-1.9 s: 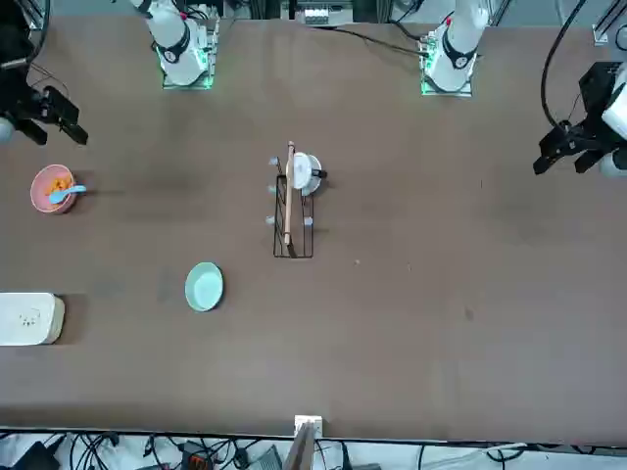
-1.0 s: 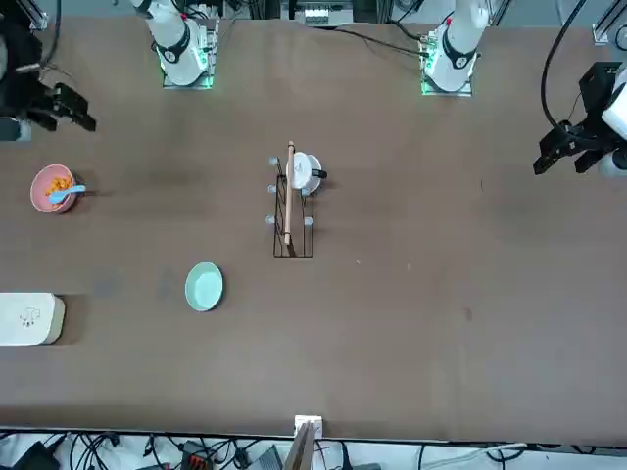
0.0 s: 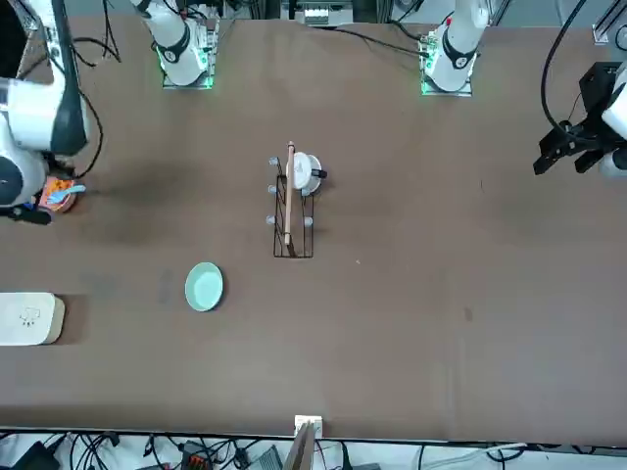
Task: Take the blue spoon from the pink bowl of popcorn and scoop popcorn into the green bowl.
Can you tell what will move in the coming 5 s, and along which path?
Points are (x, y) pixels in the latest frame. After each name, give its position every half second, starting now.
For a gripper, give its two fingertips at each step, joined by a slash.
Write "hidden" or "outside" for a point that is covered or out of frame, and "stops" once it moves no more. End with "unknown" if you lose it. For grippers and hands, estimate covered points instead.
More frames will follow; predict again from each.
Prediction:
blue spoon: (66, 194) (66, 194) (66, 194) (66, 194) (66, 194) (65, 193) (63, 191) (56, 188) (54, 187) (57, 192) (63, 195)
left gripper: (74, 173)/(56, 181) (64, 179)/(63, 194) (62, 182)/(70, 200) (66, 182)/(73, 199) (69, 182)/(75, 197) (71, 184)/(74, 192) (67, 181)/(70, 188) (61, 175)/(64, 182) (60, 175)/(62, 182) (63, 180)/(66, 186) (69, 183)/(71, 189)

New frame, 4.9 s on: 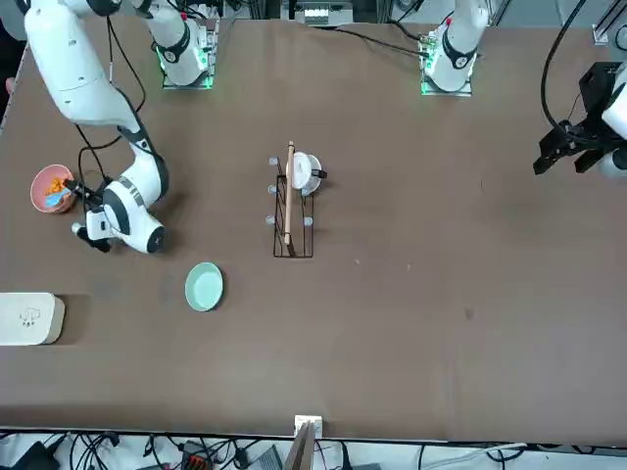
blue spoon: (60, 196) (73, 194) hidden hidden hidden hidden hidden hidden hidden hidden hidden

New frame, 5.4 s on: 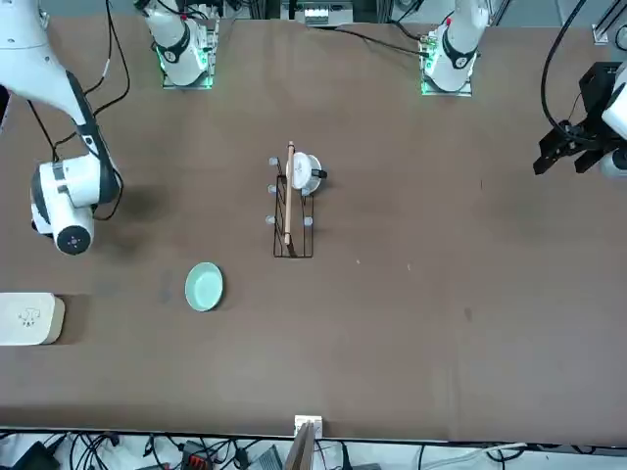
blue spoon: hidden hidden hidden (51, 190) (49, 189) (48, 195) (61, 209) (89, 229) (124, 240) (158, 240) (178, 250)
orange popcorn piece: hidden (45, 197) (45, 198) (45, 198) (44, 198) (40, 202) (51, 217) (78, 239) (114, 253) (150, 254) (171, 264)
orange popcorn piece: hidden hidden (48, 195) (48, 195) (47, 195) (43, 200) (55, 214) (83, 235) (119, 248) (154, 248) (174, 258)
left gripper: (62, 189)/(66, 192) (59, 183)/(62, 186) (56, 181)/(60, 184) (52, 179)/(58, 182) (49, 178)/(55, 181) (51, 184)/(57, 187) (67, 194)/(73, 197) (97, 207)/(103, 211) (131, 216)/(138, 220) (164, 214)/(171, 218) (183, 224)/(190, 227)

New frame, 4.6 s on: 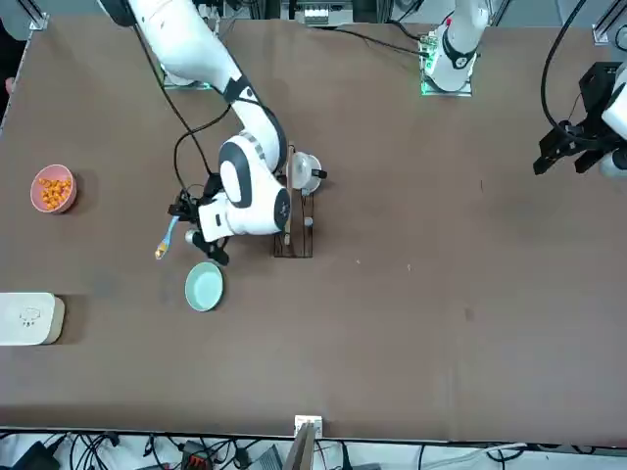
blue spoon: (167, 239) (182, 253) (195, 264) (201, 269) (212, 272) hidden hidden hidden (89, 230) hidden hidden
orange popcorn piece: (159, 254) (175, 267) (188, 280) (197, 285) hidden hidden (198, 286) stops
orange popcorn piece: (163, 248) (178, 262) (191, 275) (201, 283) (212, 284) (216, 282) stops
left gripper: (172, 213)/(179, 216) (187, 227)/(194, 230) (199, 239)/(206, 242) (203, 245)/(209, 248) (217, 253)/(222, 255) (213, 253)/(218, 255) (201, 250)/(207, 252) (126, 227)/(133, 229) (61, 207)/(68, 209) (43, 196)/(49, 198) (56, 188)/(62, 191)

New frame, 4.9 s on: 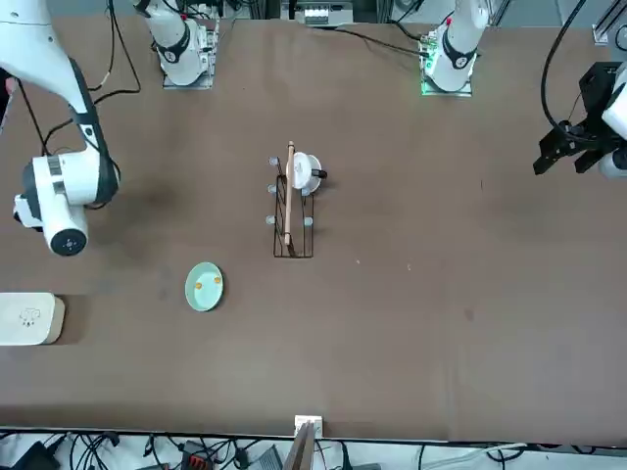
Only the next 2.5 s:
left gripper: (54, 188)/(60, 190) (61, 189)/(67, 194) (70, 192)/(75, 201) (84, 199)/(85, 214) (96, 208)/(90, 222) (99, 212)/(89, 225)

